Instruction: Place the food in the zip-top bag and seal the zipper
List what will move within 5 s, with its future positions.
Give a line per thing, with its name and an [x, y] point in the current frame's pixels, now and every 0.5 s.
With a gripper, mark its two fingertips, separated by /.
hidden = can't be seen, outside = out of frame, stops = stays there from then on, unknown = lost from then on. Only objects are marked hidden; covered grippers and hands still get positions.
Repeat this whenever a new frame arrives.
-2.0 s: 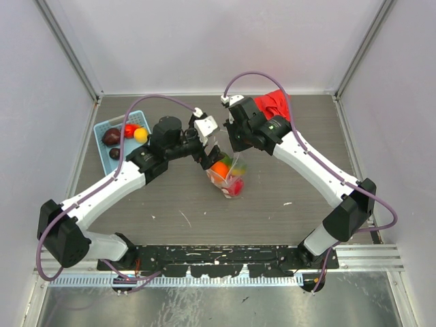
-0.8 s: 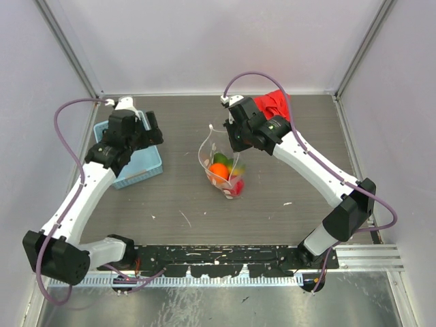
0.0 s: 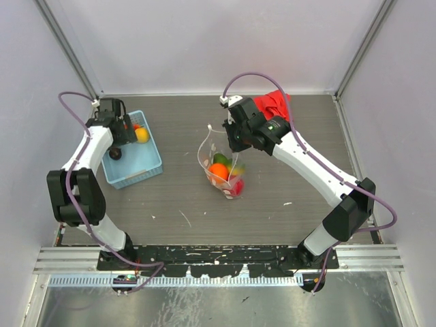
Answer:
small dark plum: [115, 153] [116, 153] [118, 151] [121, 150] [123, 147] hidden [166, 126] [190, 137] [214, 148] [223, 155] hidden
robot's left gripper: [111, 148]/[131, 141] [110, 153]/[125, 149] [113, 152]/[124, 150] [114, 153]/[126, 151] [117, 150]/[127, 147] [128, 135]/[139, 131] [158, 131]/[169, 130] [191, 136]/[201, 142] [210, 142]/[216, 153] [216, 144]/[220, 158] [214, 135]/[222, 154]

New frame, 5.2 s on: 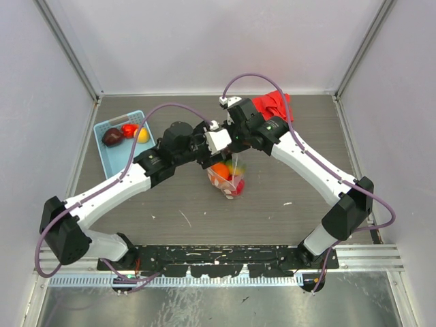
yellow lemon: [141, 135] [141, 135] hidden hidden [141, 135] [141, 135] [141, 137] [139, 140] [142, 138] [153, 136] [172, 138]
robot's left gripper: [213, 134]/[222, 154] [194, 126]/[211, 147] [157, 124]/[183, 133] [133, 133]/[158, 127] [124, 143]/[142, 128] [130, 146]/[144, 129] [132, 147]/[145, 132] [134, 146]/[143, 136] [131, 139]/[141, 129] [144, 136]/[156, 127] [164, 135]/[178, 131]

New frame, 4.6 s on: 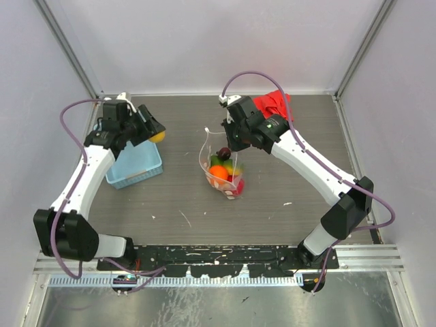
yellow lemon: [157, 135] [178, 139] [200, 146] [212, 150] [212, 154] [211, 164] [211, 166] [212, 165] [206, 164] [204, 163] [209, 161]
orange: [218, 174] [218, 175] [217, 175] [217, 175] [218, 175] [218, 175] [218, 175] [219, 176] [209, 177] [205, 178] [211, 178]
robot's left gripper: [150, 136]/[162, 128] [171, 137]/[185, 135] [198, 143]/[212, 150] [207, 147]/[221, 156] [207, 144]/[223, 152] [206, 140]/[224, 148] [194, 141]/[215, 149] [188, 157]/[206, 159] [204, 161]/[205, 161] stops

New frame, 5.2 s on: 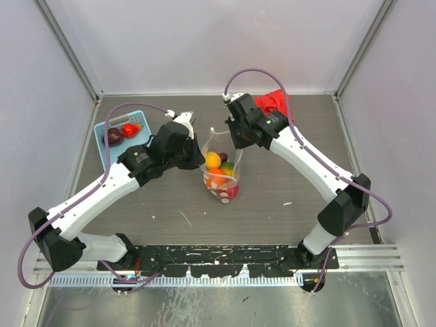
small dark plum: [222, 157] [226, 156] [230, 154] stops
yellow lemon: [212, 160] [216, 159] [221, 158] stops
red-orange pear: [131, 130] [131, 130] [131, 130] hidden hidden [131, 130] [132, 131] [135, 135] [138, 138] stops
dark red apple: [112, 137] [112, 137] [112, 137] hidden hidden [112, 137] [113, 137] [117, 137] [121, 136] [123, 136] hidden
orange: [215, 178] [219, 177] [223, 176] stops
robot's left gripper: [204, 160]/[204, 160] [201, 159]/[204, 159] [188, 152]/[207, 154] [144, 134]/[169, 128] [120, 142]/[140, 128] [107, 133]/[125, 119] [108, 132]/[129, 127] [117, 136]/[136, 130] [116, 138]/[135, 126] [126, 146]/[142, 133] [131, 151]/[145, 139]

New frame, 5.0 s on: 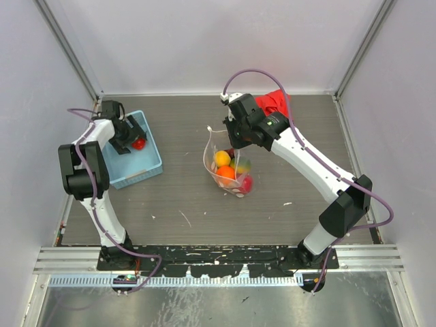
red-orange pear: [137, 142] [138, 142] [141, 142] [142, 142] [140, 136] [142, 131] [167, 132] [189, 142] [204, 149] [219, 154] [226, 168]
robot's left gripper: [131, 151]/[146, 139] [131, 151]/[146, 138] [131, 145]/[148, 136] [137, 146]/[150, 139] [136, 141]/[148, 134] [136, 134]/[149, 126] [159, 134]/[172, 128] [182, 144]/[194, 139] [206, 158]/[219, 153] [212, 157]/[225, 150] [212, 160]/[231, 151]

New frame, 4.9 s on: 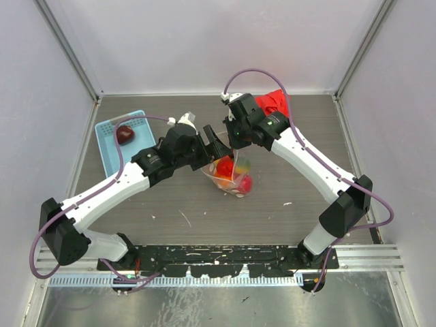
red-orange pear: [224, 168] [233, 168] stops
dark red apple: [124, 135] [124, 135] [124, 135] hidden [124, 135] [124, 135] [124, 135] [126, 136] [129, 136] [132, 132] [151, 140]
robot's left gripper: [213, 160]/[230, 151] [207, 158]/[226, 150] [169, 145]/[192, 136] [128, 134]/[154, 129] [115, 127]/[139, 129] [114, 126]/[136, 131] [119, 128]/[140, 133] [120, 134]/[140, 138] [121, 137]/[139, 139] [125, 131]/[143, 128] [146, 143]/[161, 133]

